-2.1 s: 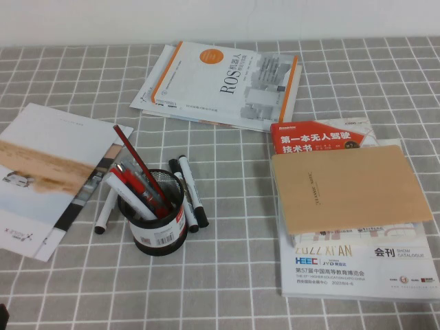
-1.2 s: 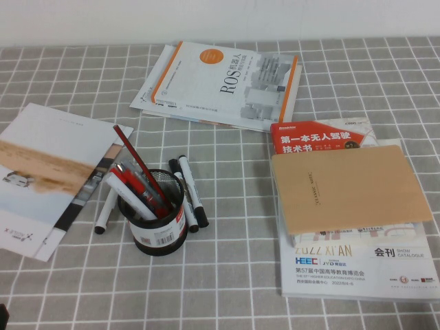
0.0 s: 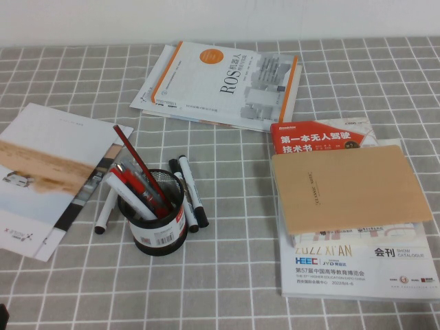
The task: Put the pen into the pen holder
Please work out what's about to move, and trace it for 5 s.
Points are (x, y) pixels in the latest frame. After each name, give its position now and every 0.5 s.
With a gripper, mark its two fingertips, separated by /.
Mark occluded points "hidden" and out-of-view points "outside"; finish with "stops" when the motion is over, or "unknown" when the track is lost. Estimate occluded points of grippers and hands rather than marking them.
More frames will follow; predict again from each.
robot's right gripper: outside outside outside outside outside (390, 185)/(390, 185) (267, 156)/(267, 156) (206, 129)/(219, 124) (198, 150)/(213, 144) (174, 154)/(191, 147) (181, 171)/(196, 166)

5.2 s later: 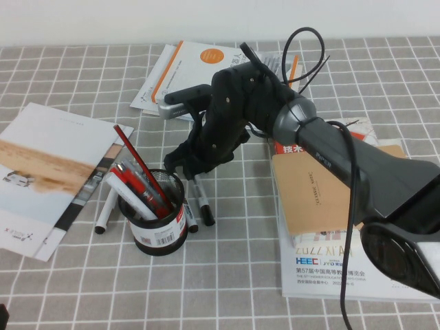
white marker pen with black cap: (199, 191) (209, 157) (220, 116) (219, 76) (156, 132) (136, 174) (141, 192) stops
robot's right gripper: (188, 174)/(202, 169) (201, 171)/(206, 169) (201, 98)/(208, 97) (225, 39)/(232, 38) (117, 123)/(122, 118) (124, 148)/(137, 136) (106, 114)/(109, 111) (200, 154)/(200, 154) (336, 178)/(336, 177) (423, 232)/(423, 232) outside

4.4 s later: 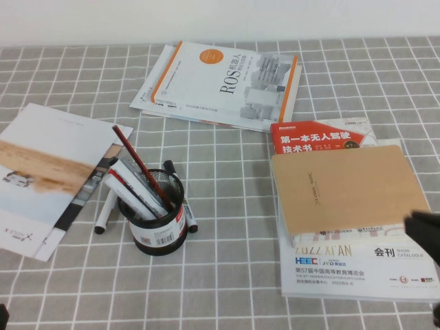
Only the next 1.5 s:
robot's right gripper: (410, 214)/(410, 214) outside outside outside

